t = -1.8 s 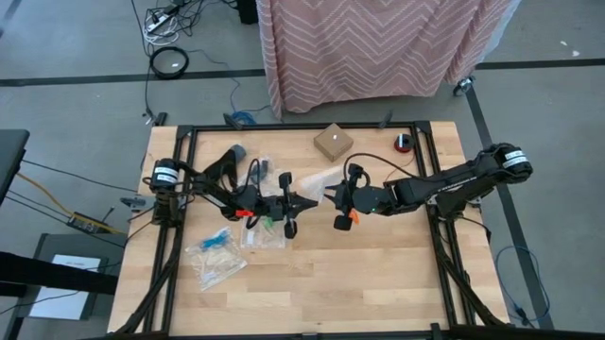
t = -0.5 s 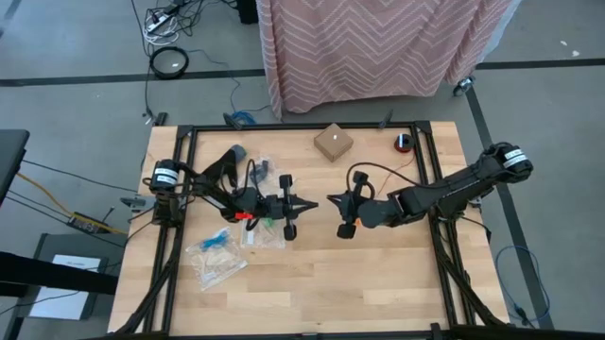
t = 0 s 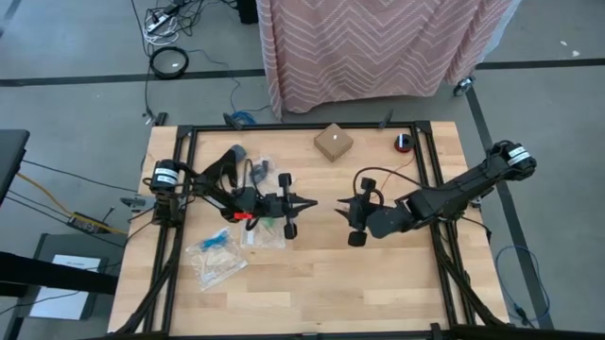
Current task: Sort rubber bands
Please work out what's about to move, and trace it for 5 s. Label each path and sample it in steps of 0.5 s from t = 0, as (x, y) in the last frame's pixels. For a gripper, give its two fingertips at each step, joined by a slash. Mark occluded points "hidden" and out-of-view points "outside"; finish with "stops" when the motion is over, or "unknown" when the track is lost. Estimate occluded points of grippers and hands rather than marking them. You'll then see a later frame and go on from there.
empty clear plastic bag: (320, 201) (315, 195) (314, 196) (313, 196) (313, 196) (313, 196) (312, 192) (309, 191) (306, 193) (303, 197) (309, 205)
robot's right gripper: (335, 209)/(337, 202) (344, 205)/(346, 198) (331, 199)/(332, 192) (322, 200)/(323, 194) (321, 199)/(322, 193) (322, 200)/(323, 193) (322, 197)/(323, 191) (322, 192)/(323, 187) (321, 191)/(321, 189) (320, 195)/(320, 194) (323, 204)/(323, 203)

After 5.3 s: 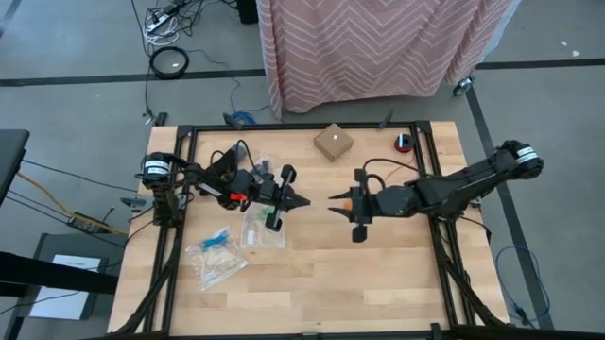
empty clear plastic bag: (312, 210) (313, 213) (313, 214) (315, 216) (316, 218) (320, 216) (323, 208) (323, 203) (323, 199) stops
robot's right gripper: (329, 208)/(329, 200) (323, 205)/(324, 196) (322, 203)/(322, 194) (322, 205)/(322, 196) (323, 202)/(324, 193) (323, 207)/(323, 198) (322, 206)/(322, 197) (320, 197)/(321, 188) stops

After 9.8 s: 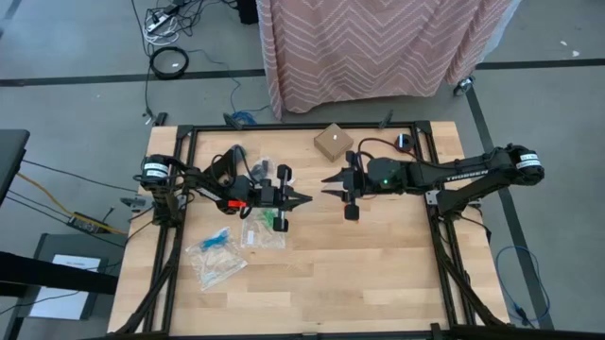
empty clear plastic bag: (321, 192) (321, 183) (320, 193) (320, 209) (327, 199) stops
robot's right gripper: (322, 190)/(322, 183) (323, 192)/(323, 184) (323, 194)/(322, 186) (328, 218)/(325, 210) (346, 196)/(346, 189) (355, 187)/(354, 179) (327, 193)/(326, 185) (324, 196)/(322, 188) stops

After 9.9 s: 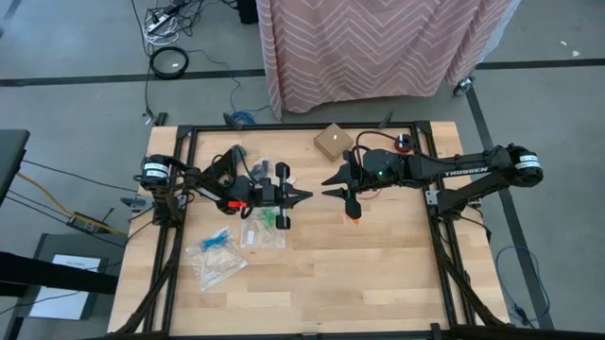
robot's right gripper: (322, 193)/(322, 185) (321, 191)/(321, 184) (319, 189)/(319, 182) (319, 189)/(319, 182) (319, 189)/(319, 181) (319, 189)/(319, 181) (318, 188)/(318, 180) (321, 195)/(321, 188) (325, 196)/(325, 189) (332, 185)/(332, 178) (328, 190)/(328, 182)

